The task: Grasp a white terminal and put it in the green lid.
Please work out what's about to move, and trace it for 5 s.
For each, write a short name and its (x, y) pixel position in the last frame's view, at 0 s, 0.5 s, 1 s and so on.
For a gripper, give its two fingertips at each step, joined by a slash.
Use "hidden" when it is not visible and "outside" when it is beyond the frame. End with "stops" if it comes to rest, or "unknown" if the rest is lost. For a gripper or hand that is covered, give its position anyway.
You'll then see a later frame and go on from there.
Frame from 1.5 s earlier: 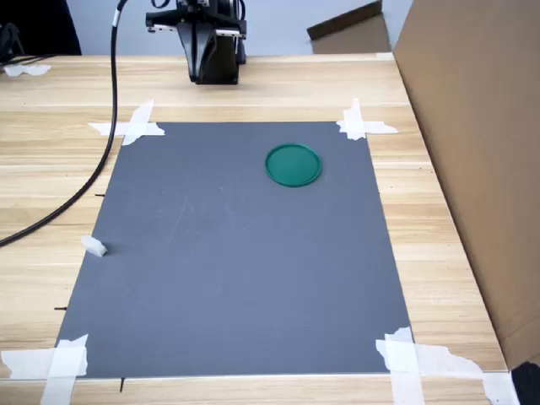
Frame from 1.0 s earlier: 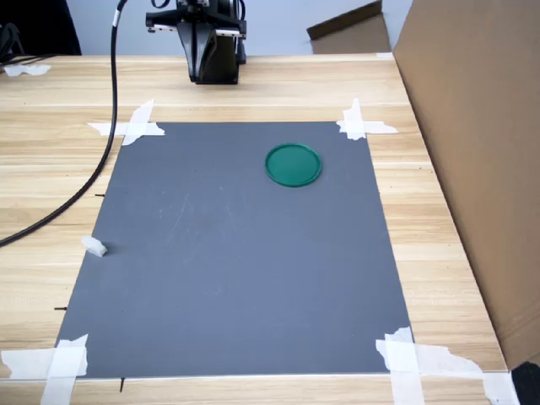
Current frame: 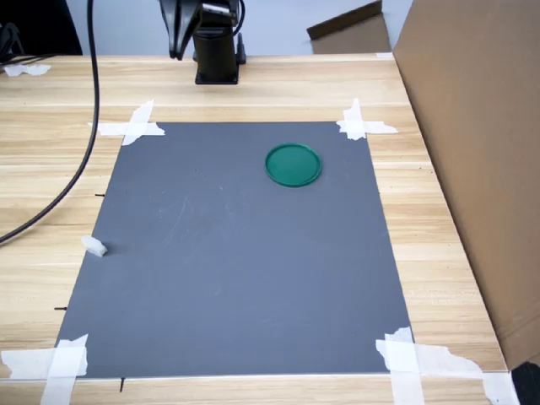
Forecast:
gripper: (178, 63)/(178, 63) (179, 62)/(179, 62) (210, 57)/(210, 57) (186, 16)/(186, 16) (177, 48)/(177, 48) (85, 68)/(85, 68) (82, 74)/(82, 74) (85, 88)/(85, 88) (68, 141)/(68, 141) (56, 153)/(56, 153) (104, 157)/(52, 175)

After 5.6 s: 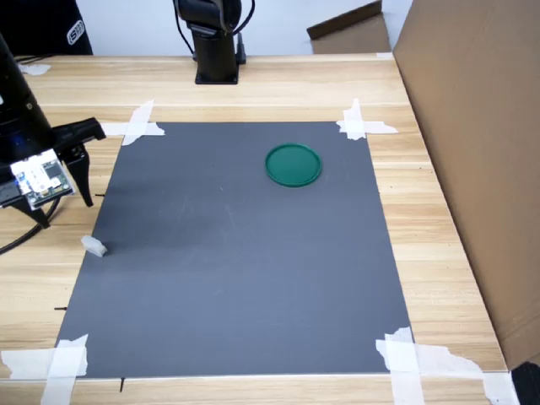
white terminal block: (94, 246) (94, 246) (94, 246) hidden hidden hidden hidden (126, 195) (197, 160) (266, 125) (293, 123)
gripper: (94, 204)/(47, 227) (107, 223)/(66, 252) (108, 220)/(74, 253) (107, 223)/(77, 257) (112, 234)/(82, 267) (110, 234)/(87, 259) (105, 243)/(98, 250) (105, 212)/(95, 218) (233, 135)/(226, 141) (279, 120)/(275, 126) (295, 118)/(292, 124)

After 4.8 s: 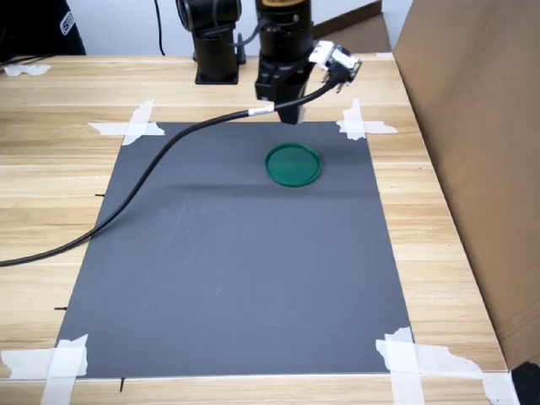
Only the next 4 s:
white terminal block: (294, 114) (292, 137) (289, 152) stops
gripper: (292, 116)/(289, 121) (291, 135)/(288, 140) (291, 147)/(288, 156) (300, 136)/(290, 163) (309, 123)/(294, 148) (314, 94)/(313, 95) (250, 55)/(250, 55) (185, 38)/(185, 38) (195, 83)/(195, 83)

